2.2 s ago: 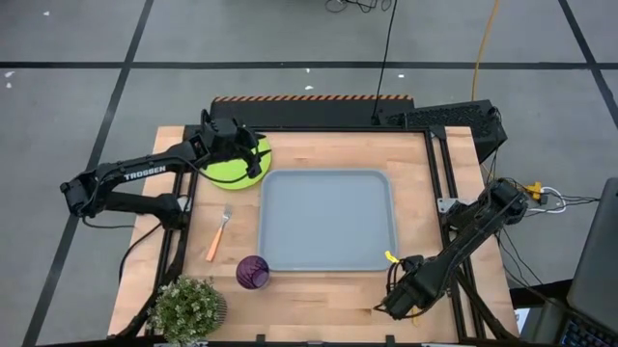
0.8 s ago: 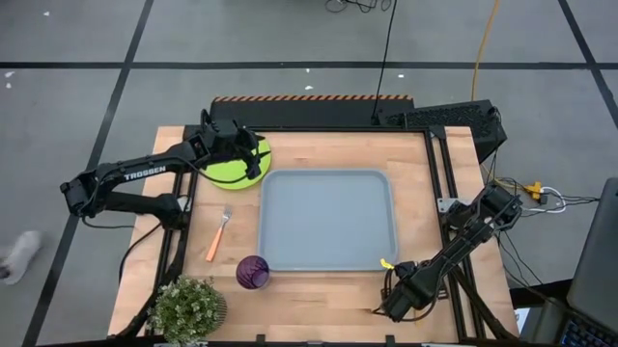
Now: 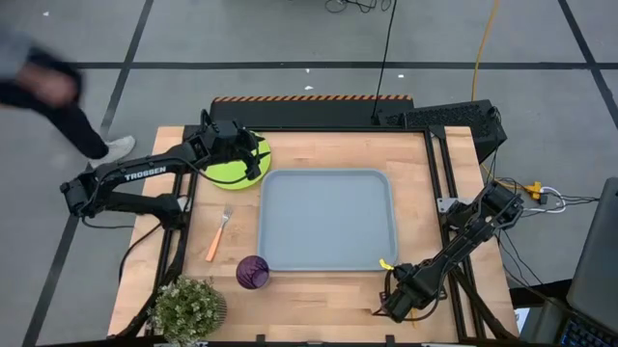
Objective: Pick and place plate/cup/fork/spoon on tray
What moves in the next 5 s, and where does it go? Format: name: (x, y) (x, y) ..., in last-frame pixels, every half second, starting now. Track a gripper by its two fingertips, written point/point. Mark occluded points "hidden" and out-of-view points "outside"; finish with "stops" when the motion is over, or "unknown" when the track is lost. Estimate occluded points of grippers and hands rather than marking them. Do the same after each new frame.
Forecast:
spoon with orange handle: (411, 296) (413, 305) (412, 309) (420, 306) (428, 303) hidden hidden (424, 307) hidden hidden (380, 247)
robot's right gripper: (416, 301)/(417, 301) (427, 303)/(427, 303) (423, 293)/(423, 293) (402, 305)/(413, 303) (405, 301)/(424, 298) (418, 297)/(436, 293) (413, 301)/(429, 296) (419, 301)/(421, 300) (418, 297)/(419, 297) (422, 290)/(423, 290) (383, 258)/(385, 257)

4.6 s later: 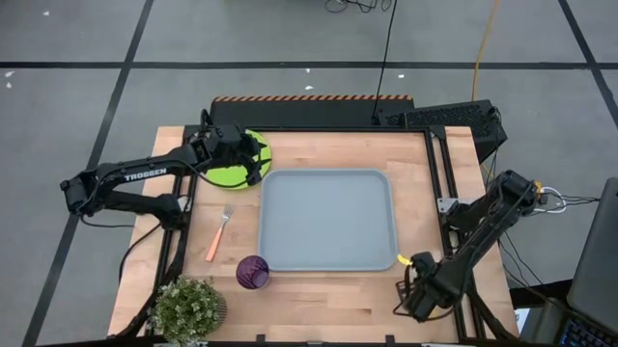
spoon with orange handle: hidden (380, 247) (371, 237) (363, 229) (365, 230) (368, 232) stops
robot's left gripper: (267, 146)/(271, 159) (267, 147)/(271, 160) (267, 147)/(271, 160) (266, 147)/(271, 160) (266, 148)/(270, 161) (266, 148)/(270, 161) (266, 149)/(270, 162) (258, 142)/(262, 156) (229, 137)/(239, 148) (226, 148)/(233, 160) (240, 163)/(244, 175)
robot's right gripper: (425, 287)/(426, 287) (377, 251)/(378, 250) (359, 223)/(360, 222) (355, 229)/(357, 228) (353, 230)/(360, 226) (347, 230)/(355, 224) (337, 210)/(342, 200) (327, 206)/(332, 194) (329, 215)/(332, 202) (337, 216)/(340, 203) (347, 205)/(352, 194)

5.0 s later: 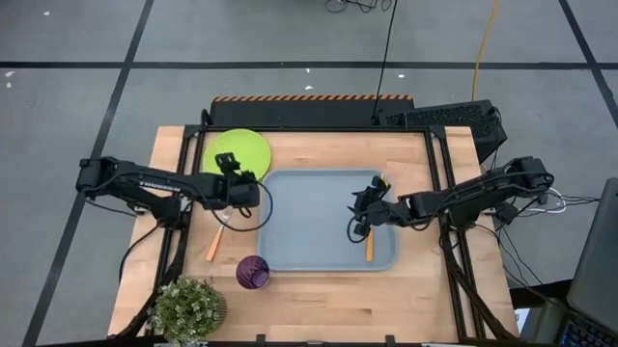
robot's left gripper: (240, 163)/(244, 175) (237, 148)/(243, 154) (215, 145)/(216, 145) (217, 135)/(221, 137) (212, 145)/(222, 150) (207, 150)/(216, 157) (207, 152)/(217, 158) (220, 156)/(230, 160) (243, 147)/(252, 154) (247, 159)/(250, 171) (241, 167)/(242, 180)

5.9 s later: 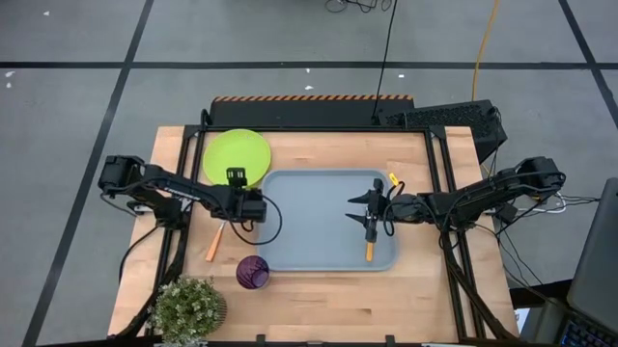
green plate: (237, 159) (237, 159) (236, 158) (235, 155) (234, 151) (234, 151) (236, 150) (251, 149) (277, 158) (295, 168) (310, 176)
robot's left gripper: (244, 181)/(245, 192) (242, 181)/(243, 192) (244, 178)/(246, 190) (245, 181)/(246, 192) (241, 180)/(241, 181) (239, 177)/(239, 177) (239, 175)/(239, 175) (246, 172)/(246, 172) (271, 180)/(271, 180) (282, 190)/(282, 190) (293, 191)/(293, 191)

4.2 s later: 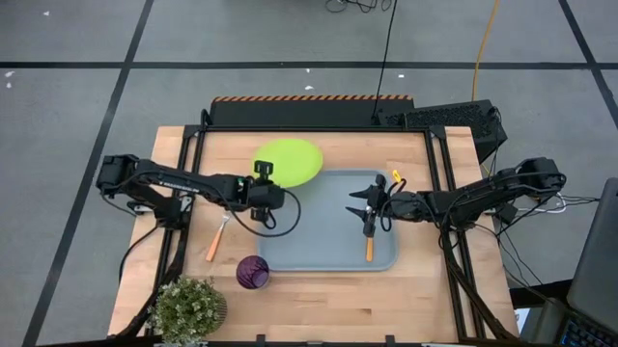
green plate: (287, 163) (301, 171) (316, 179) (321, 188) (327, 197) (327, 206) stops
robot's left gripper: (276, 185)/(276, 185) (285, 189)/(285, 189) (295, 199)/(295, 199) (299, 207)/(298, 207) (300, 206)/(297, 211) (295, 187)/(291, 192) (298, 147)/(301, 155) (315, 152)/(319, 159) (306, 145)/(310, 151) (308, 138)/(312, 145) (305, 139)/(309, 146)
robot's right gripper: (346, 206)/(349, 194) (346, 203)/(350, 192) (347, 204)/(351, 193) (351, 194)/(357, 184) (351, 193)/(357, 183) (352, 191)/(358, 182) (353, 174)/(361, 165) (361, 171)/(368, 161) (354, 171)/(360, 162) (352, 174)/(358, 165) (355, 179)/(360, 171)

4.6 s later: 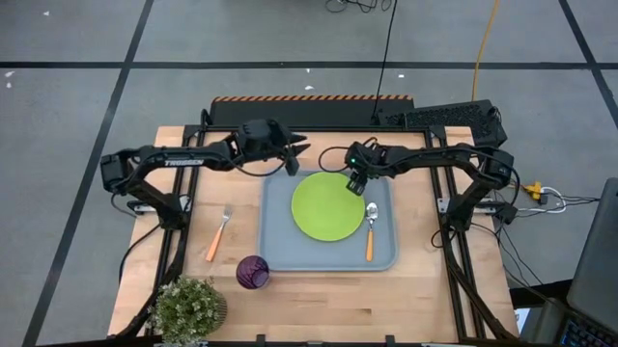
spoon with orange handle: (370, 232) (367, 236) (364, 241) (361, 245) (364, 236) (366, 233) stops
green plate: (327, 206) (325, 209) (322, 213) (320, 216) (322, 210) stops
blue-gray tray: (327, 220) (324, 223) (321, 227) (318, 230) (321, 225) (323, 221) stops
purple cup: (253, 273) (250, 276) (248, 280) stops
robot's right gripper: (353, 174)/(358, 165) (354, 181)/(359, 173) (352, 188)/(357, 179) (355, 181)/(361, 172) (354, 175)/(360, 166) (356, 170)/(362, 161) (353, 168)/(359, 159) (358, 184)/(365, 178) (355, 186)/(362, 181) (354, 189)/(361, 183) (348, 191)/(355, 185)

